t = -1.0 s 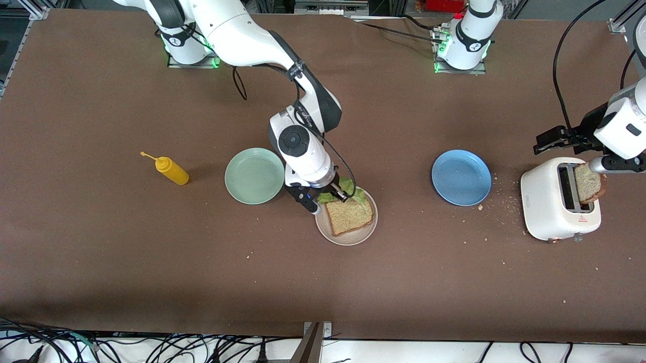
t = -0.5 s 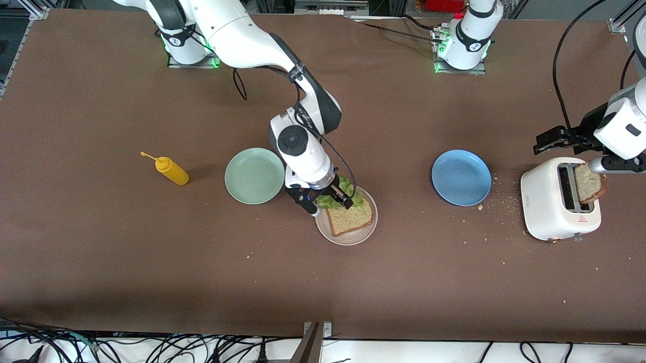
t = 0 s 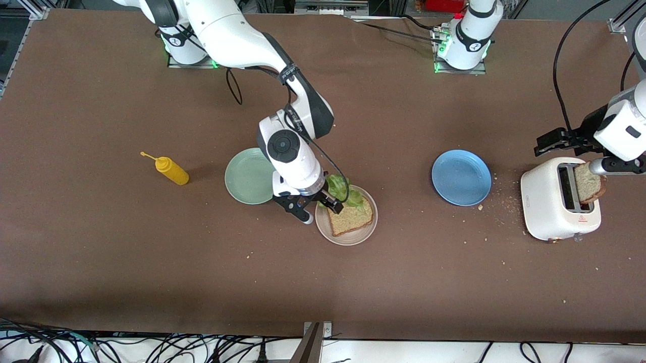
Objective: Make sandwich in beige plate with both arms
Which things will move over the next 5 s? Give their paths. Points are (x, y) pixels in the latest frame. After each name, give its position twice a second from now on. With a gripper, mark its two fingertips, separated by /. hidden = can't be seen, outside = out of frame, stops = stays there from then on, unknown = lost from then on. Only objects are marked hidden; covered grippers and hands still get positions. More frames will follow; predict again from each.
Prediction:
slice of bread: (588, 184) (588, 184) (588, 184) (588, 184) (588, 184) (592, 184) (608, 183) (595, 180) (499, 183) (411, 193) (361, 202)
robot's left gripper: (536, 152)/(573, 152) (547, 159)/(585, 157) (576, 165)/(614, 165) (590, 175)/(625, 178) (585, 177)/(616, 179) (591, 181)/(601, 182) (619, 180)/(622, 181) (624, 175)/(627, 175) (511, 181)/(513, 182) (417, 190)/(418, 191) (367, 203)/(368, 203)
robot's right gripper: (316, 197)/(335, 210) (235, 201)/(265, 211) (147, 203)/(182, 208) (106, 194)/(143, 198) (108, 193)/(145, 197) (107, 193)/(142, 198) (88, 190)/(125, 191) (82, 185)/(118, 186) (83, 184)/(120, 184) (73, 184)/(109, 185) (64, 184)/(101, 187)

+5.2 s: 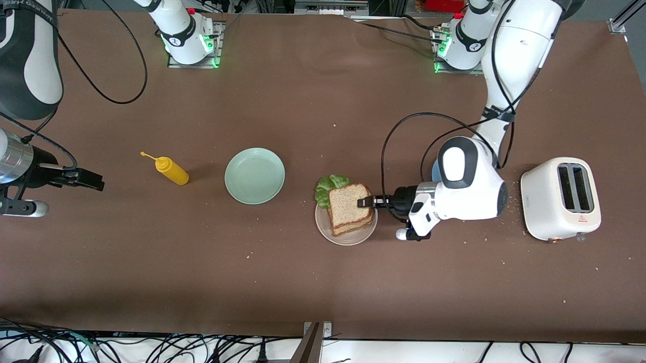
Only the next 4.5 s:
robot's left gripper: (357, 203)/(359, 203) (346, 200)/(348, 200) (347, 210)/(361, 209) (361, 215)/(382, 214) (403, 226)/(427, 224) (475, 215)/(504, 213) (516, 190)/(549, 190) (550, 159)/(589, 158) (570, 119)/(615, 118) (561, 124)/(604, 124)
robot's right gripper: (63, 184)/(100, 187) (56, 184)/(93, 188) (53, 184)/(90, 189) (48, 184)/(86, 190) stops

